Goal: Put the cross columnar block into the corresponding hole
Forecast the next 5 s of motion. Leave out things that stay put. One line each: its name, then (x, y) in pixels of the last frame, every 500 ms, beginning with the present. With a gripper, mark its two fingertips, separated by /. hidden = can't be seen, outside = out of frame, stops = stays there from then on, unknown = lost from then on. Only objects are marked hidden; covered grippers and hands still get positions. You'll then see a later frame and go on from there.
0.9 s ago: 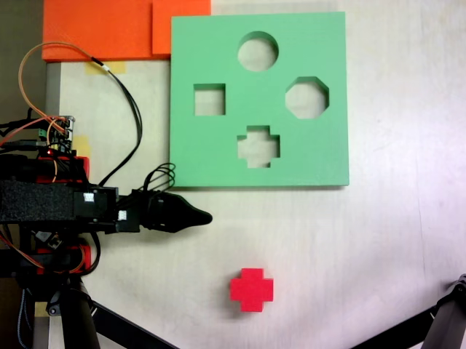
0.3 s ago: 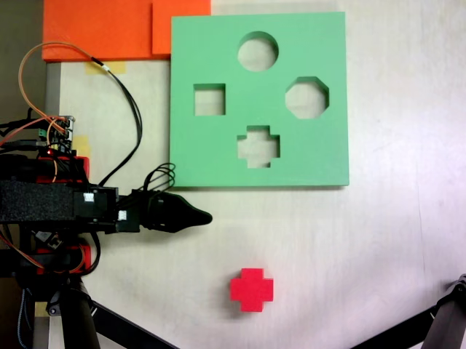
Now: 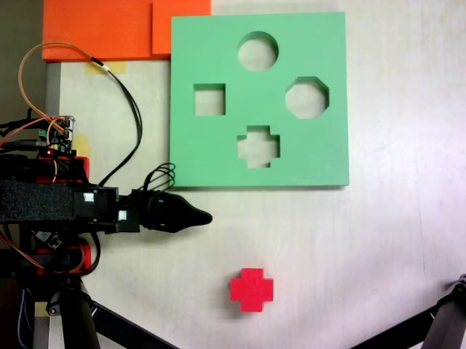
red cross-shaped block: (252, 290) (252, 290) (252, 290) (252, 290) (252, 290) (252, 290) (252, 290) (252, 290) (252, 287) (250, 282) (255, 228)
gripper: (206, 213)/(176, 210) (206, 218)/(176, 212) (198, 243)/(172, 220) (190, 265)/(168, 236) (241, 319)/(195, 251) (269, 310)/(219, 248) (269, 309)/(223, 249) (265, 310)/(221, 252) (249, 294)/(218, 254) (246, 291)/(216, 252) (254, 252)/(216, 218)

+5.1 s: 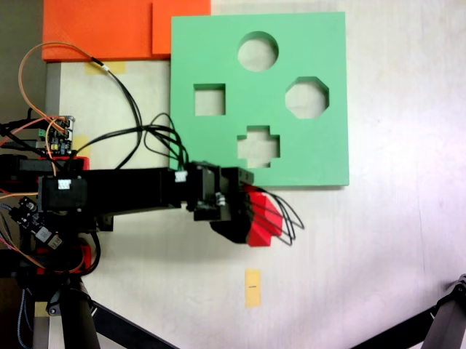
red cross-shaped block: (256, 217) (245, 169) (244, 149) (250, 145) (255, 142) (256, 138) (256, 141) (257, 145) stops
gripper: (257, 230)/(215, 199) (251, 167)/(204, 148) (250, 165)/(204, 147) (254, 163)/(208, 145) (265, 155)/(219, 138) (267, 150)/(221, 133) (267, 151)/(223, 135) (289, 156)/(219, 129) (248, 141)/(176, 131) (212, 220)/(166, 209) (203, 229)/(168, 219)

